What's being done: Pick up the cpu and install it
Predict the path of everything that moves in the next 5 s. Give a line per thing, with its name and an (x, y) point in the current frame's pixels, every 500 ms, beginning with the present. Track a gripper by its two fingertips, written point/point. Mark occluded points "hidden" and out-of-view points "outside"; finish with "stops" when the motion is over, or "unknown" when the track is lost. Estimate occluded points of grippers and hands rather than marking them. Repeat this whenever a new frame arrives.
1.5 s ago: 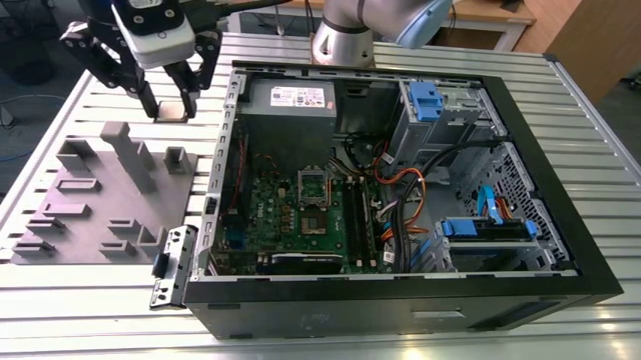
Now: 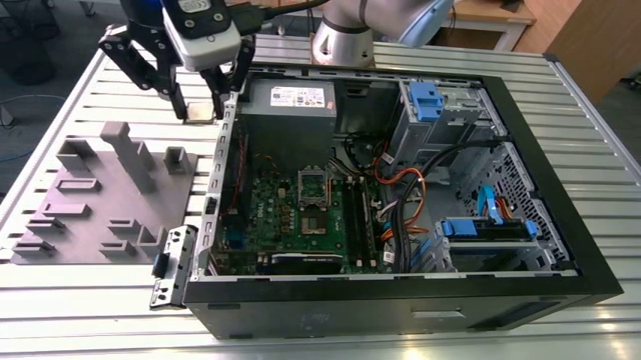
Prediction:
square silver CPU chip: (199, 112) (209, 112) (219, 113) (229, 114) (235, 114) (236, 114) (238, 114) (240, 114) (242, 114) stops
gripper: (221, 121)/(187, 122) (231, 121)/(198, 122) (240, 122)/(207, 122) (249, 122)/(216, 122) (255, 122)/(222, 123) (255, 122)/(222, 123) (257, 122)/(224, 123) (260, 122)/(227, 123) (263, 122)/(231, 123) stops

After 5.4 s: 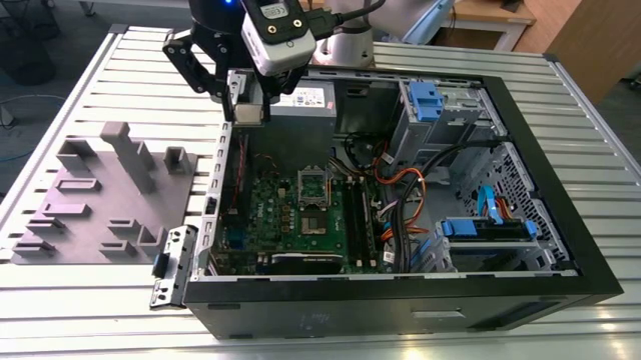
square silver CPU chip: (248, 115) (253, 115) (257, 116) (264, 117) (271, 118) (278, 118) (283, 119) (284, 120) stops
gripper: (267, 122)/(235, 123) (269, 123)/(237, 123) (276, 123)/(243, 124) (283, 124)/(251, 125) (290, 125)/(258, 125) (296, 126)/(265, 126) (302, 126)/(271, 127) stops

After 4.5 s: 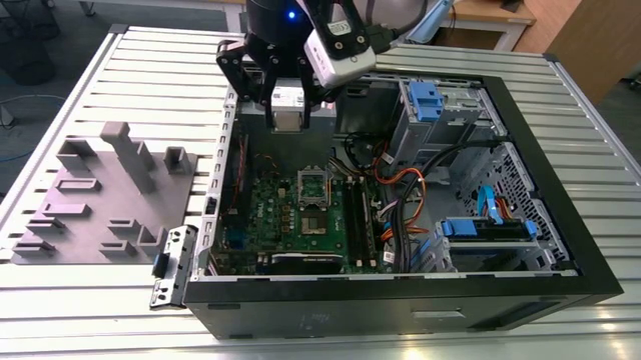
square silver CPU chip: (287, 121) (288, 122) (289, 122) (290, 123) (290, 123) (290, 125) (290, 126) (290, 126) (290, 128) (290, 131) (291, 134)
gripper: (306, 128)/(274, 129) (306, 129)/(274, 129) (307, 129)/(276, 129) (308, 129)/(277, 129) (308, 130)/(277, 130) (308, 131)/(278, 131) (308, 132)/(278, 133) (308, 132)/(278, 133) (308, 133)/(278, 134) (309, 137)/(278, 137) (310, 141)/(280, 141)

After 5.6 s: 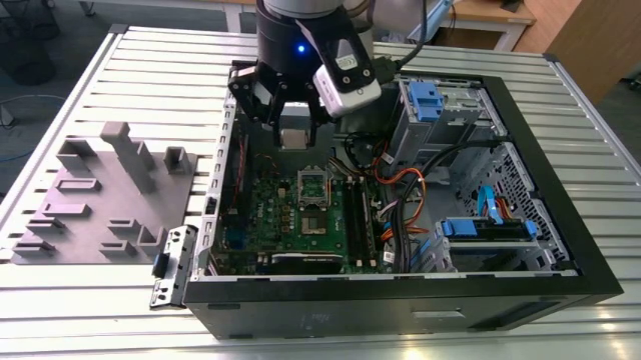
square silver CPU chip: (293, 139) (294, 143) (294, 147) (294, 149) (294, 150) (294, 151) (294, 152) (294, 153) stops
gripper: (312, 146)/(282, 147) (313, 151)/(283, 151) (313, 155)/(284, 155) (314, 155)/(284, 156) (314, 156)/(284, 156) (313, 157)/(284, 158) (313, 158)/(284, 159) (313, 158)/(284, 159) (313, 160)/(284, 160) stops

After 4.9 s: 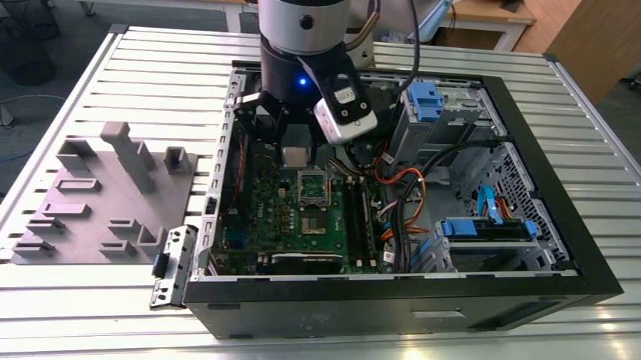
square silver CPU chip: (294, 157) (294, 160) (296, 163) (301, 166) (306, 168) (307, 171) (307, 174) (307, 176) (309, 176) stops
gripper: (313, 163)/(284, 164) (313, 166)/(285, 167) (314, 169)/(285, 170) (318, 172)/(290, 172) (323, 174)/(296, 175) (326, 177)/(298, 178) (326, 181)/(299, 182) (326, 182)/(299, 182) (328, 182)/(301, 183) stops

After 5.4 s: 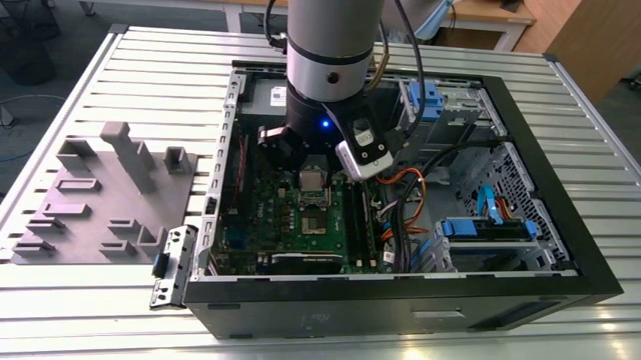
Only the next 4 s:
square silver CPU chip: (311, 181) (311, 182) (311, 183) (311, 184) (311, 185) (311, 186) (311, 189) (311, 194) (311, 201)
gripper: (329, 187)/(302, 187) (328, 188)/(302, 188) (328, 190)/(302, 191) (328, 191)/(302, 191) (328, 191)/(302, 191) (328, 191)/(302, 192) (328, 194)/(302, 195) (328, 200)/(302, 201) (328, 206)/(302, 207)

